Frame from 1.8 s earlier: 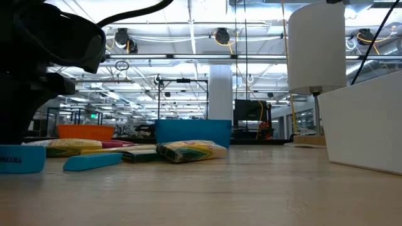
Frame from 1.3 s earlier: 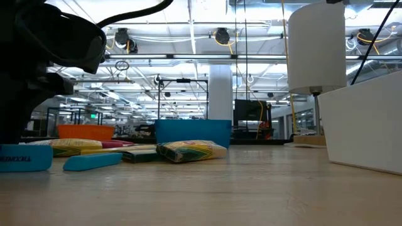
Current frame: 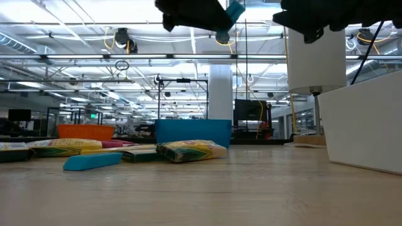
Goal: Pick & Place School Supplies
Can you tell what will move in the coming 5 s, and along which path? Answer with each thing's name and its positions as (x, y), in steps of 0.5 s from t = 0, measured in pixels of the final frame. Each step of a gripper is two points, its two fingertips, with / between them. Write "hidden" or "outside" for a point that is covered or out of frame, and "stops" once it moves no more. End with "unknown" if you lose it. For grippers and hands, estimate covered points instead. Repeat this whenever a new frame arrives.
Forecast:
blue eraser: (230, 18) (237, 33) (246, 30) (246, 30) (251, 56) (273, 150) (273, 150) (273, 150) (273, 150) (268, 148) (267, 148)
robot's left gripper: (230, 28)/(232, 25) (237, 42)/(239, 40) (245, 39)/(248, 37) (246, 38)/(248, 36) (245, 40)/(249, 36) (248, 46)/(253, 40) (260, 116)/(265, 113) (258, 52)/(262, 46) outside outside outside
robot's right gripper: (285, 8)/(277, 17) (267, 10)/(257, 26) (253, 15)/(243, 29) (249, 26)/(244, 35) (249, 24)/(246, 27) (258, 25)/(258, 25) (278, 17)/(270, 27) (279, 97)/(280, 101) (270, 126)/(275, 125) (270, 144)/(277, 141) (274, 144)/(277, 143)

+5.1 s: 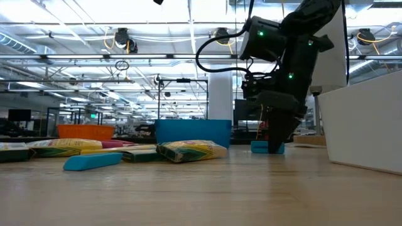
blue eraser: (268, 148) (264, 124) (302, 39) hidden hidden hidden hidden hidden hidden hidden hidden
robot's left gripper: outside outside outside outside outside outside (172, 24)/(171, 10) (106, 116)/(103, 110) (105, 91)/(106, 89) (99, 118)/(105, 113) (91, 140)/(97, 138)
robot's right gripper: (274, 144)/(276, 143) (270, 121)/(270, 121) (308, 49)/(307, 51) outside outside outside outside outside outside outside outside

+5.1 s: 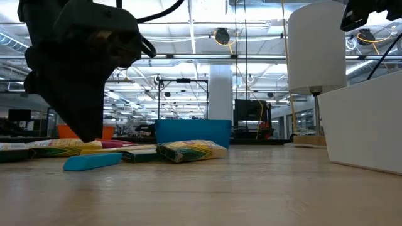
blue eraser: (92, 161) (92, 161) (92, 161) (92, 161) (86, 160) (89, 159) (118, 128) (169, 75) (208, 58) stops
robot's left gripper: (90, 140)/(96, 138) (86, 146)/(87, 144) (79, 158)/(107, 151) (35, 178)/(64, 184) (22, 177)/(30, 185) (69, 174)/(65, 180) (107, 130)/(105, 133) (163, 85)/(164, 89) (205, 57)/(208, 63) (204, 61)/(207, 66) (203, 62)/(206, 67)
robot's right gripper: outside outside outside outside outside outside outside (299, 25)/(294, 37) (257, 39)/(257, 55) (234, 41)/(236, 58) (220, 43)/(223, 59)

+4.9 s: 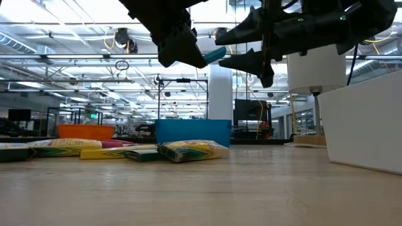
blue eraser: (210, 57) (210, 57) (210, 57) (210, 56) (212, 49) hidden (396, 50) hidden hidden hidden hidden
robot's left gripper: (204, 61)/(206, 67) (203, 62)/(206, 68) (204, 62)/(206, 68) (209, 71)/(218, 71) (201, 17)/outside (168, 15)/outside (158, 34)/outside (158, 36)/outside (158, 36)/outside (158, 36)/outside (156, 43)/(149, 1)
robot's right gripper: (221, 43)/(224, 60) (220, 45)/(222, 55) (221, 49)/(221, 51) (221, 51)/(221, 52) (231, 25)/(230, 27) outside (400, 57)/(397, 59) (385, 96)/(382, 97) (395, 96)/(382, 103) outside/(379, 16) outside

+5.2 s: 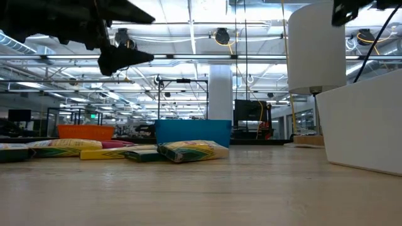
pink-handled scissors: (79, 145) (79, 145) (79, 145) (79, 145) (79, 145) (79, 145) (78, 145) (82, 135) (115, 97) (169, 52) (193, 58)
robot's left gripper: (155, 56)/(155, 20) (149, 92)/(155, 61) (96, 124)/(116, 107) (40, 136)/(69, 140) (35, 144)/(67, 152) (53, 146)/(71, 149) (66, 147)/(75, 148) (79, 141)/(83, 142) (129, 95)/(132, 95) (190, 41)/(192, 40) (198, 57)/(200, 56)
robot's right gripper: outside outside/(306, 8) outside/(306, 11) outside/(306, 14) stops

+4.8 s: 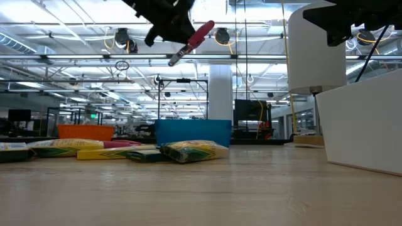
pink-handled scissors: (192, 43) (194, 82) (198, 115) (202, 118) (203, 120) hidden hidden hidden hidden hidden hidden
robot's left gripper: (198, 44)/(200, 43) (199, 85)/(202, 84) (193, 109)/(197, 108) (193, 109)/(198, 108) (197, 111)/(201, 109) (193, 114)/(207, 108) (188, 75)/(200, 64) (154, 85)/(154, 73) (128, 114)/(120, 117) (125, 93)/(117, 101) (119, 51)/(118, 36)
robot's right gripper: outside/(307, 14) (314, 14)/(301, 25) (313, 21)/(300, 32) (313, 21)/(300, 32) (313, 21)/(300, 32) (317, 18)/(303, 31) stops

